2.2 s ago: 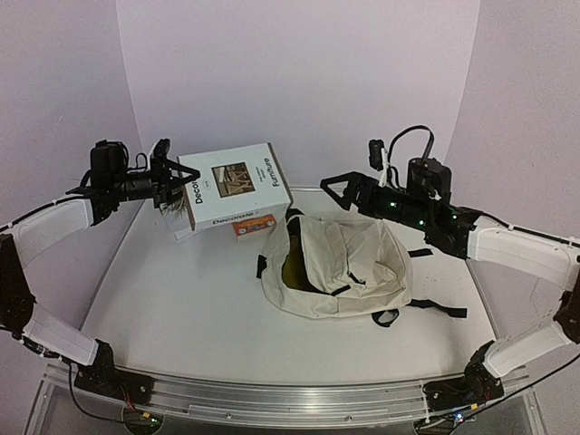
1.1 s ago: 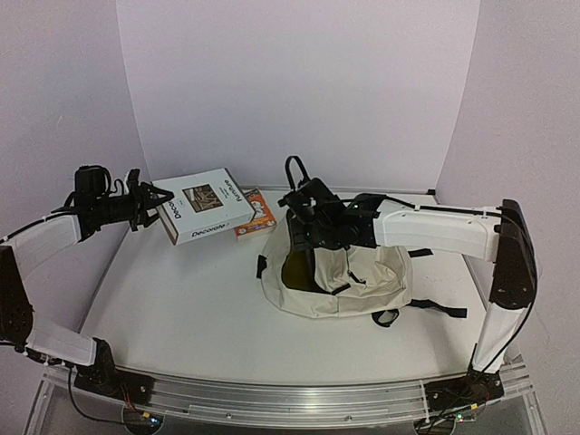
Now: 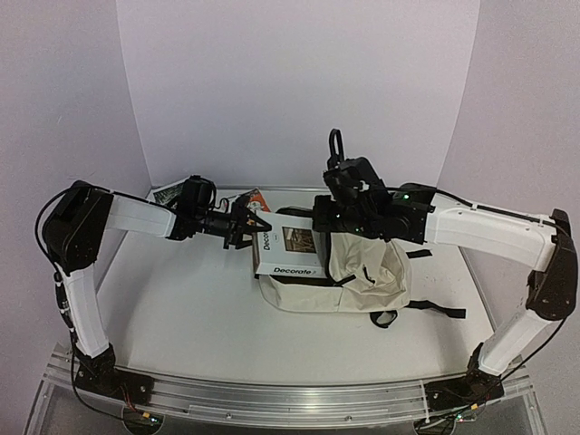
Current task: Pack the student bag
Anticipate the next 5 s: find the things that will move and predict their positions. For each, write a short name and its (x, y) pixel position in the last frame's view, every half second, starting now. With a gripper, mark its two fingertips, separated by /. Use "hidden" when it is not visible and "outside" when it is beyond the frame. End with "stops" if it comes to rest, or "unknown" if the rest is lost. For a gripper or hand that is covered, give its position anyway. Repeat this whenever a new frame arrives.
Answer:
white Decorate Furniture book: (300, 246) (325, 253) (339, 258) (337, 267) (341, 285) hidden hidden hidden hidden hidden hidden
cream backpack: (337, 261) (346, 262) (350, 264) (331, 268) (323, 275) (321, 275) (319, 277) stops
robot's left gripper: (267, 238)/(271, 228) (296, 245)/(301, 235) (304, 257)/(310, 247) (308, 259)/(313, 249) (308, 273)/(318, 262) (266, 227)/(283, 215) (202, 206)/(223, 191) (214, 231)/(234, 219) (214, 201)/(239, 205) (208, 206)/(229, 219) (209, 211)/(219, 219)
robot's right gripper: (320, 211)/(320, 211) (331, 210)/(331, 210) (338, 201)/(339, 201) (308, 195)/(308, 195) (311, 192)/(311, 192) (317, 194)/(317, 194) (321, 211)/(322, 211) (318, 228)/(319, 228) (314, 233)/(315, 234) stops

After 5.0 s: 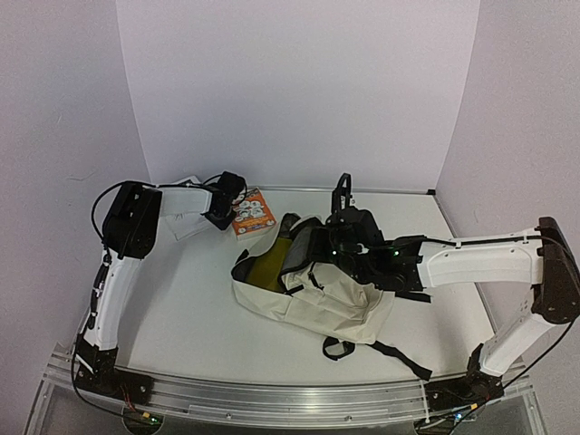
white palm leaf book: (187, 208) (187, 208) (190, 199) (195, 207) (204, 226) (212, 241) (214, 250) (208, 255) (203, 260) (199, 264) (197, 266)
robot's left gripper: (208, 212)/(220, 221) (215, 213)/(216, 214) (214, 196)/(214, 196) (209, 200)/(209, 200) (218, 221)/(218, 221) (235, 240)/(235, 240) (237, 249)/(237, 250) (236, 258)/(236, 258) (221, 243)/(249, 251) (155, 263)/(178, 245) (150, 277)/(166, 253)
robot's right gripper: (314, 234)/(315, 234) (313, 233)/(315, 234) (303, 225)/(333, 231) (294, 177)/(324, 193) (245, 200)/(268, 220) (236, 216)/(255, 233) (233, 226)/(248, 238) (236, 244)/(245, 250) (243, 256)/(252, 261) (254, 230)/(275, 236) (218, 225)/(241, 223)

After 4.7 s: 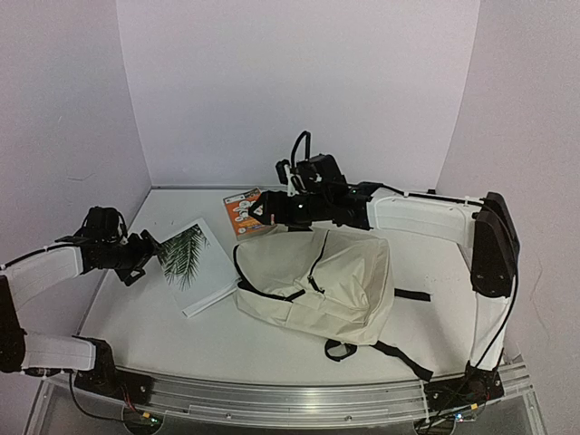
white palm leaf book: (197, 266) (197, 266) (196, 267) (197, 267) (199, 266) (202, 257) (202, 240) (200, 223) (202, 220) (206, 218) (212, 222)
robot's left gripper: (144, 271)/(163, 249) (156, 280)/(172, 256) (163, 286)/(176, 267) (168, 283)/(177, 268) (171, 277)/(177, 268) (168, 283)/(179, 266) (165, 267)/(177, 244) (174, 257)/(181, 233) (177, 249)/(181, 228) (188, 253)/(192, 233) (188, 238)/(189, 230)
robot's right gripper: (250, 213)/(276, 216) (212, 253)/(234, 251) (214, 263)/(236, 264) (212, 264)/(229, 267) (220, 265)/(230, 267) (228, 262)/(233, 263) (228, 234)/(232, 237) (226, 222)/(228, 224) (229, 214)/(230, 216) (229, 217)/(230, 218) (237, 217)/(245, 225)

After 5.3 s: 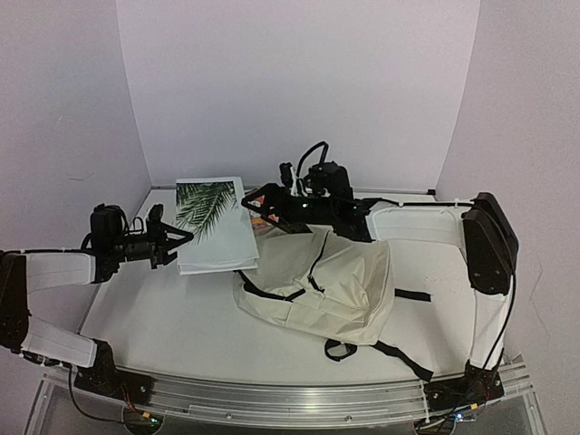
white palm leaf book: (216, 227) (239, 235) (265, 259) (275, 269) (279, 265) (275, 250) (271, 186) (269, 158) (269, 156) (270, 165) (258, 173)
robot's left gripper: (191, 243)/(192, 235) (207, 242)/(207, 237) (228, 266)/(227, 263) (236, 272)/(234, 268) (239, 268)/(237, 263) (214, 232)/(219, 225) (199, 188)/(206, 184) (208, 184)/(203, 178) (216, 176)/(209, 168) (219, 174)/(215, 167) (218, 176)/(217, 171)
robot's right gripper: (245, 202)/(263, 216) (283, 205)/(312, 200) (304, 195)/(324, 190) (310, 216)/(317, 220) (314, 228)/(314, 231) (310, 219)/(311, 222) (310, 167)/(312, 171) (319, 136)/(320, 141) (317, 140)/(318, 145) (315, 144)/(317, 153) (315, 148)/(325, 163)

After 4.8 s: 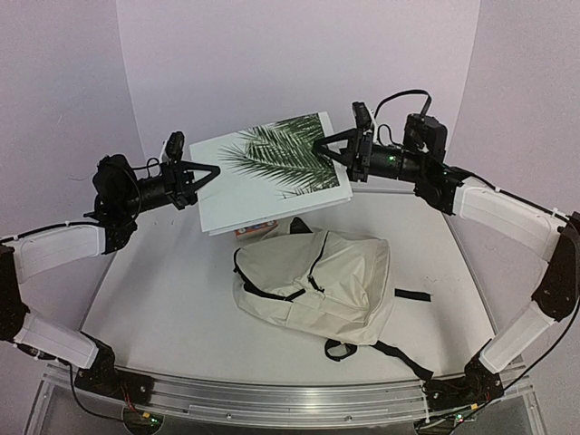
cream backpack: (317, 283) (317, 283) (317, 283) (317, 283) (317, 283) (317, 281) (318, 279) (325, 277) (331, 276) (338, 274) (342, 273)
white palm leaf book: (271, 173) (244, 174) (215, 175) (185, 189) (180, 200) (196, 216) (211, 229) (226, 239) (242, 249) (258, 259) (267, 264)
robot's left gripper: (219, 175)/(217, 169) (211, 177)/(210, 172) (175, 176)/(175, 171) (146, 195)/(146, 190) (145, 202)/(145, 196) (147, 214)/(148, 209) (187, 233)/(189, 227) (218, 245)/(219, 239) (225, 241)/(225, 236) (223, 252)/(224, 246) (222, 258)/(222, 253)
robot's right gripper: (315, 145)/(319, 157) (319, 155)/(339, 170) (319, 184)/(348, 192) (237, 255)/(270, 246) (241, 269)/(261, 260) (267, 235)/(268, 235) (313, 228)/(314, 228) (342, 224)/(342, 224) (340, 209)/(341, 209) (329, 203)/(330, 203) (342, 194)/(343, 195)

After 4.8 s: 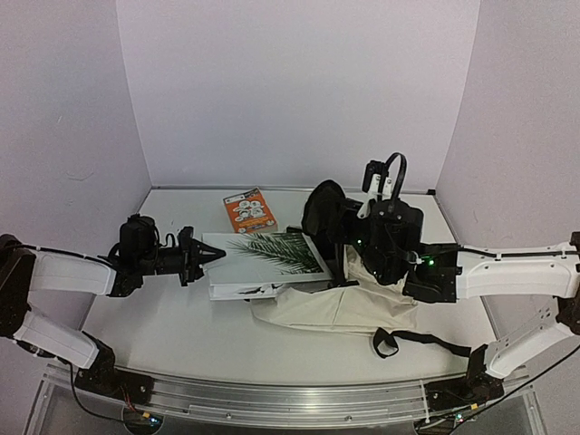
cream backpack: (341, 274) (344, 272) (346, 270) (349, 269) (351, 268) (354, 272) stops
white palm leaf book: (265, 264) (270, 265) (276, 266) (285, 258) (295, 251) (284, 246) (266, 241) (253, 238) (251, 234) (253, 237) (260, 246)
robot's left gripper: (223, 259)/(224, 253) (224, 258)/(225, 252) (234, 263)/(235, 257) (250, 253)/(251, 248) (259, 244)/(259, 240) (237, 239)/(238, 234) (227, 234)/(228, 230) (214, 232)/(215, 228) (210, 225)/(211, 220) (210, 227)/(211, 222) (216, 233)/(217, 229)
robot's right gripper: (338, 199)/(339, 199) (338, 193)/(339, 193) (333, 192)/(334, 192) (327, 195)/(327, 196) (339, 196)/(339, 196) (382, 226)/(382, 226) (376, 248)/(398, 262) (364, 211)/(401, 220) (335, 242)/(369, 226) (343, 249)/(365, 230) (354, 218)/(355, 218)

